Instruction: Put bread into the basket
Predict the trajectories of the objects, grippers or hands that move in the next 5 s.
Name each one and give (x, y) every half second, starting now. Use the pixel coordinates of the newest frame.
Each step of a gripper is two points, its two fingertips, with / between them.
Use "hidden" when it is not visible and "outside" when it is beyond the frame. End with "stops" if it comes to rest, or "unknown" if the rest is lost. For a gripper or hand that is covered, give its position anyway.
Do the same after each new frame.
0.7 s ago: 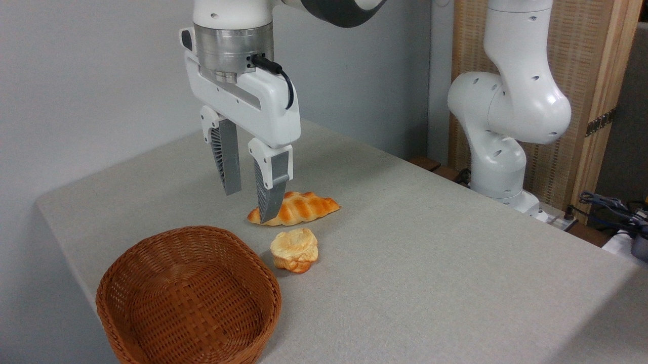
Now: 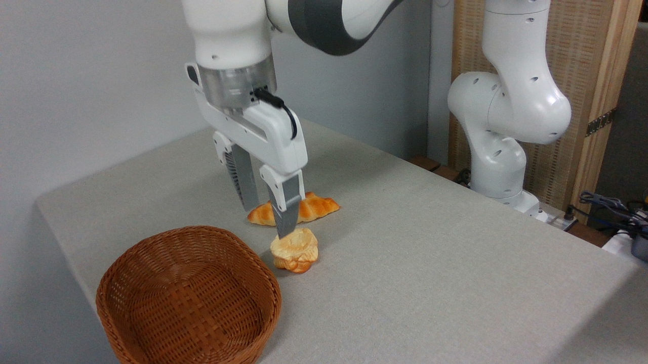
round bread roll: (295, 250) (294, 250) (292, 249) (289, 247) (292, 247) (286, 242) (248, 236) (240, 245) (213, 285) (180, 331) (177, 324)
robot gripper: (250, 208)/(285, 237) (270, 225)/(299, 248) (285, 241)/(307, 260) (284, 246)/(299, 261) (287, 245)/(297, 256) (281, 240)/(291, 251) (242, 232)/(254, 245) (232, 232)/(249, 253) (230, 230)/(254, 257) (242, 227)/(274, 257) (252, 229)/(288, 258)

